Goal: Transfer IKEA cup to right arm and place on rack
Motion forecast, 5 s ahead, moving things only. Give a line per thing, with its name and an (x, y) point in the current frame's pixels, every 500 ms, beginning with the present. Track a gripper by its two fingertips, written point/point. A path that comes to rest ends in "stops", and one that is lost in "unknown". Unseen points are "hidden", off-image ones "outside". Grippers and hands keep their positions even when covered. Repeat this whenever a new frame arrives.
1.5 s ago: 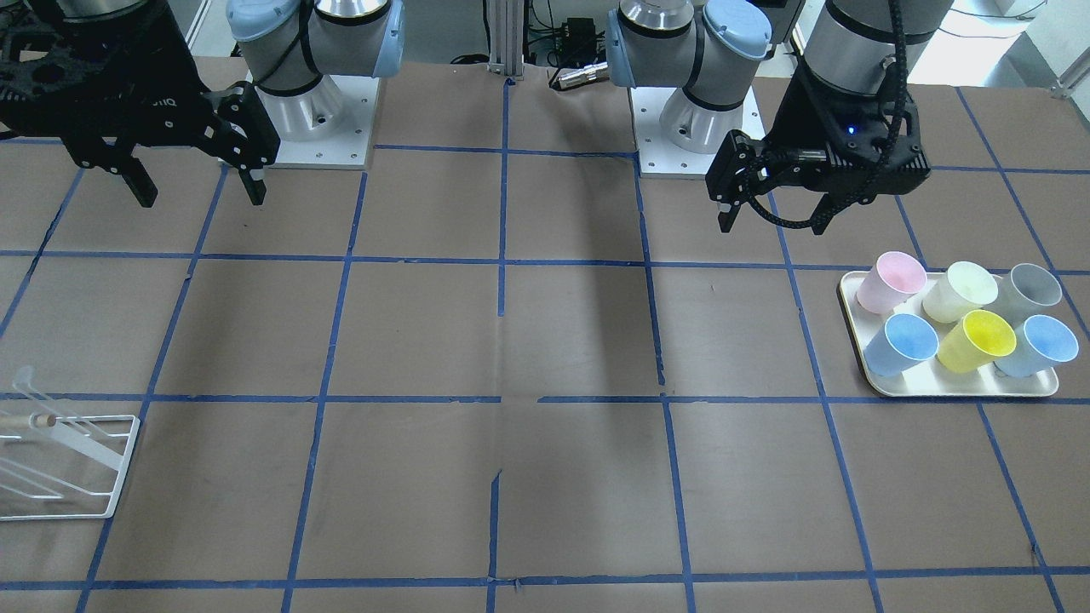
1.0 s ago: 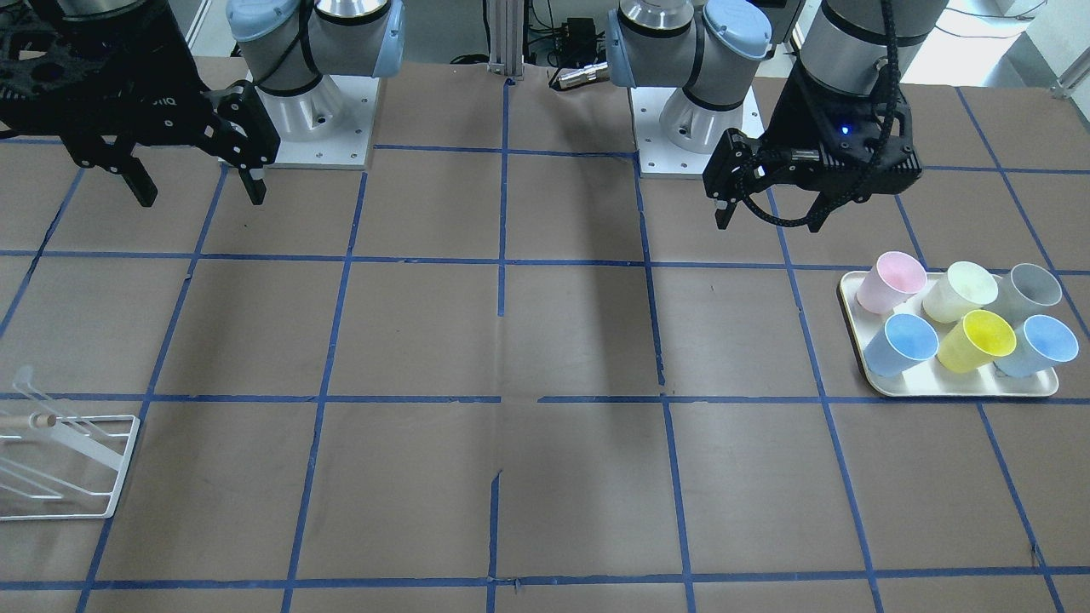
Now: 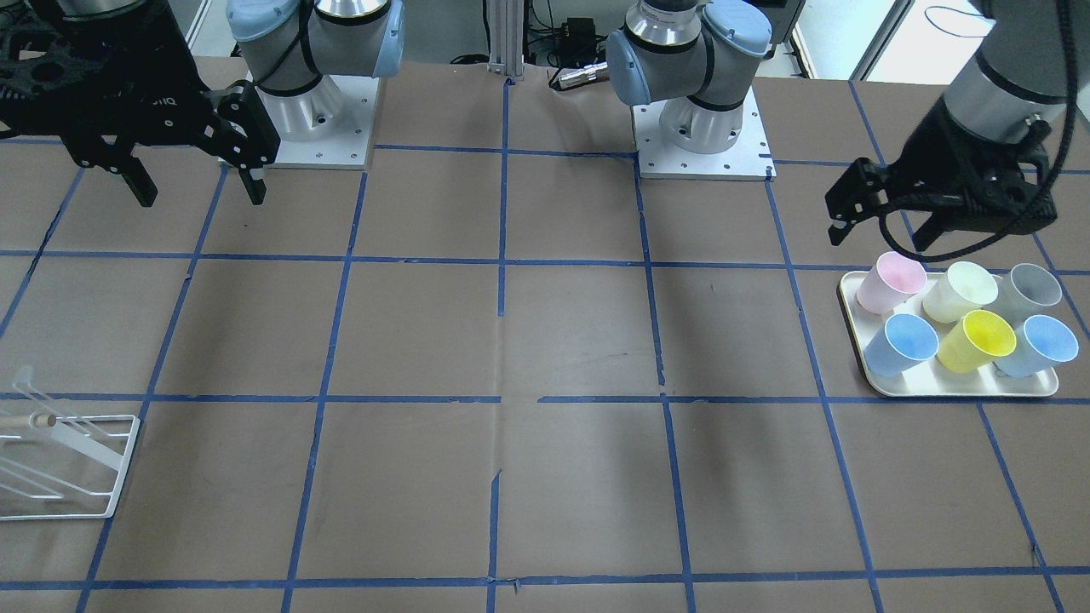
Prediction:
robot's left gripper: (915, 246)/(838, 241) (1022, 285)/(950, 274) (1075, 319)/(1006, 304) outside/(1054, 321) outside/(1055, 333) outside/(1038, 337) (1087, 354)/(1039, 339) (1079, 361)/(1035, 347) (1068, 361)/(1043, 353) (1065, 359)/(1049, 354) (1070, 354)/(1068, 353)

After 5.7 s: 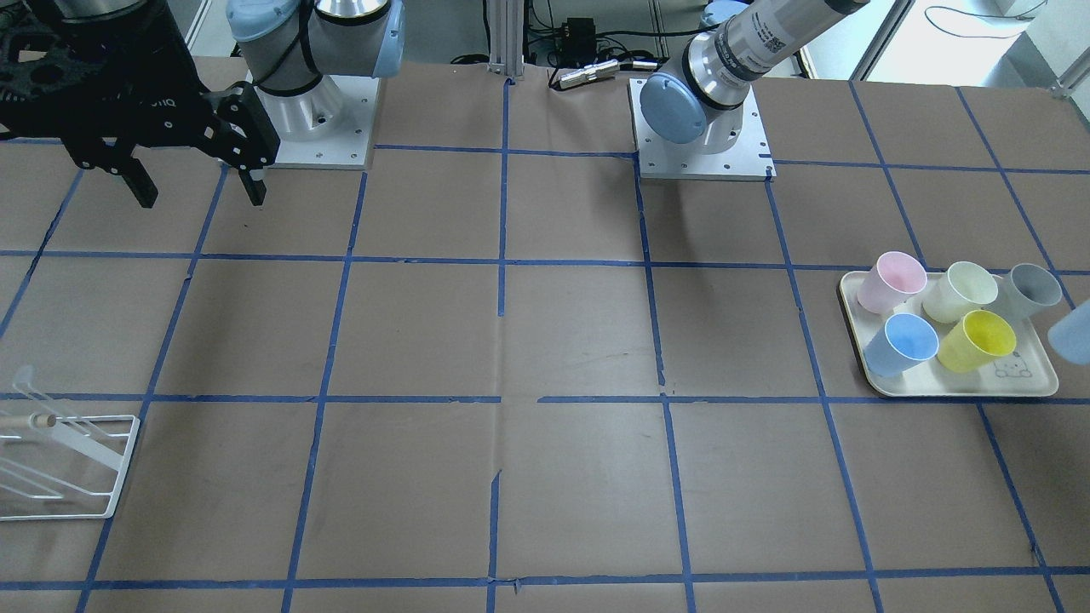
light blue cup: (1081, 332) (988, 282) (861, 243) (670, 226) (479, 209) (410, 177) (367, 141) (336, 117) stops
robot's left gripper: outside (1034, 289)/(1033, 288) (859, 266)/(860, 264) (668, 255)/(668, 254) (486, 240)/(486, 239) (416, 205)/(416, 204) (371, 169)/(370, 168) (350, 147)/(350, 145) stops
robot's right gripper: (257, 198)/(158, 201) (253, 189)/(157, 193) (209, 165)/(124, 165) (173, 147)/(109, 151) (171, 109)/(144, 125) (188, 84)/(185, 106) (213, 98)/(223, 105) (260, 112)/(266, 86) (258, 119)/(266, 90) (286, 113)/(290, 86) (293, 127)/(298, 100)

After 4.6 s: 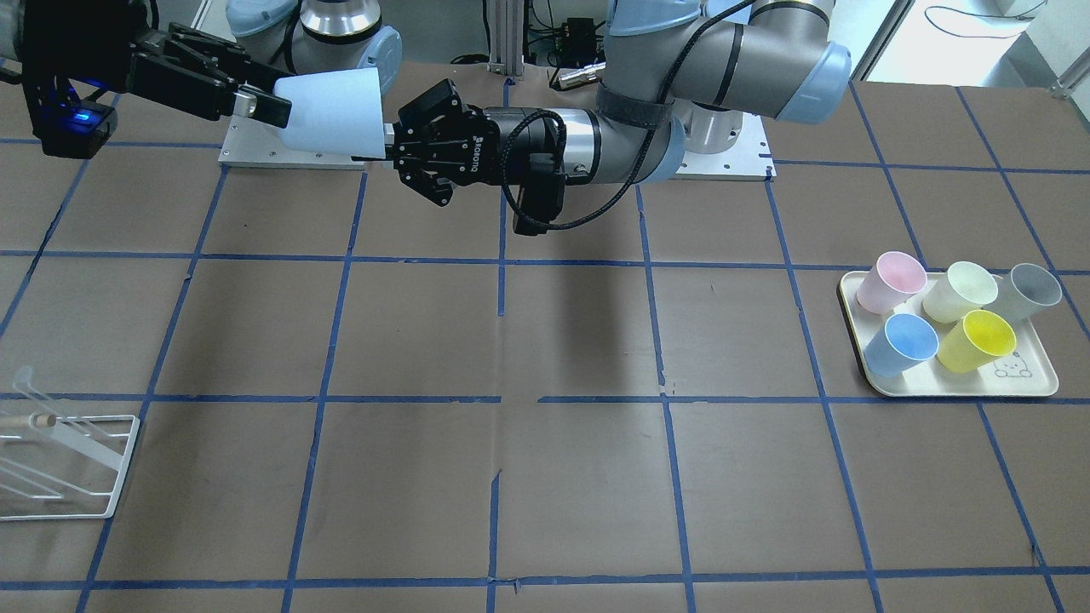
light blue cup: (330, 112) (329, 111) (329, 111) (329, 111) (329, 111) (298, 139) (262, 174) (206, 219) (112, 287) (66, 323) (24, 356)
robot's left gripper: (348, 146)/(348, 145) (347, 145)/(347, 143) (347, 144)/(347, 142) (347, 145)/(347, 143) (349, 159)/(347, 122) (374, 187)/(373, 108) (432, 205)/(433, 130) (527, 217)/(532, 152) (628, 216)/(618, 163) (733, 242)/(682, 218) (797, 246)/(719, 239)
robot's right gripper: (290, 113)/(294, 87) (293, 129)/(298, 102) (294, 129)/(299, 105) (305, 129)/(307, 110) (304, 128)/(306, 110) (296, 135)/(298, 118) (266, 167)/(259, 153) (192, 220)/(166, 206) (115, 287)/(65, 278) (41, 339)/outside (10, 363)/outside

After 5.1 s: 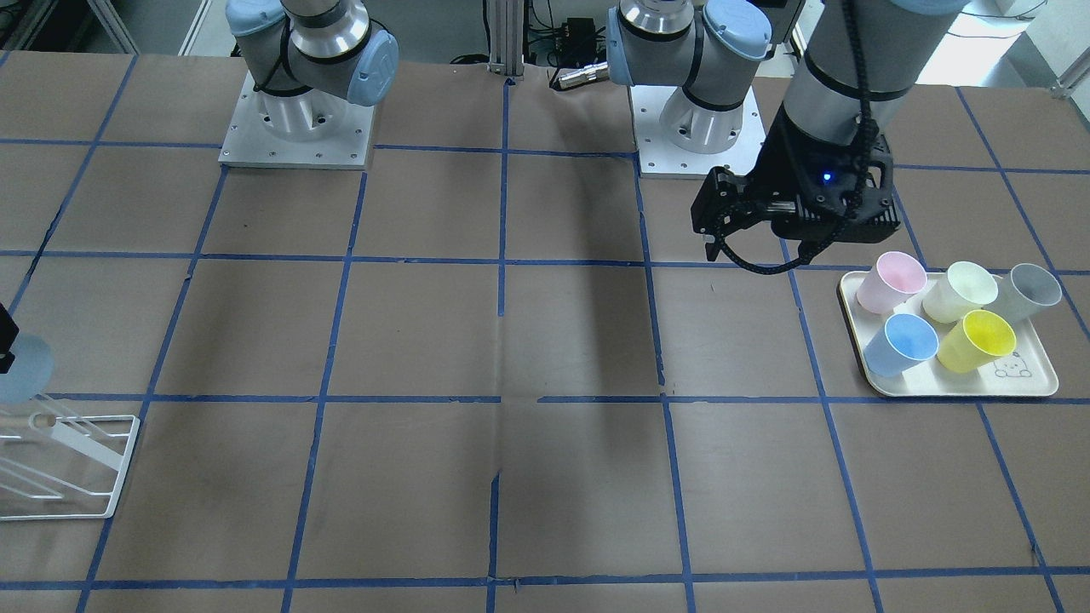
light blue cup: (12, 366) (25, 373) (39, 380) (49, 385) stops
robot's left gripper: (797, 257)/(714, 253) (779, 266)/(693, 267) (782, 256)/(696, 258) (808, 247)/(724, 241) (818, 237)/(735, 226) (826, 227)/(743, 220) (827, 228)/(742, 226) (824, 226)/(739, 221) stops
robot's right gripper: (7, 366)/outside (30, 372)/outside (51, 376)/outside (47, 377)/outside (16, 312)/outside (23, 184)/outside (90, 162)/outside (239, 159)/(141, 170) (313, 170)/(221, 179) (306, 190)/(211, 191) (294, 199)/(198, 196)

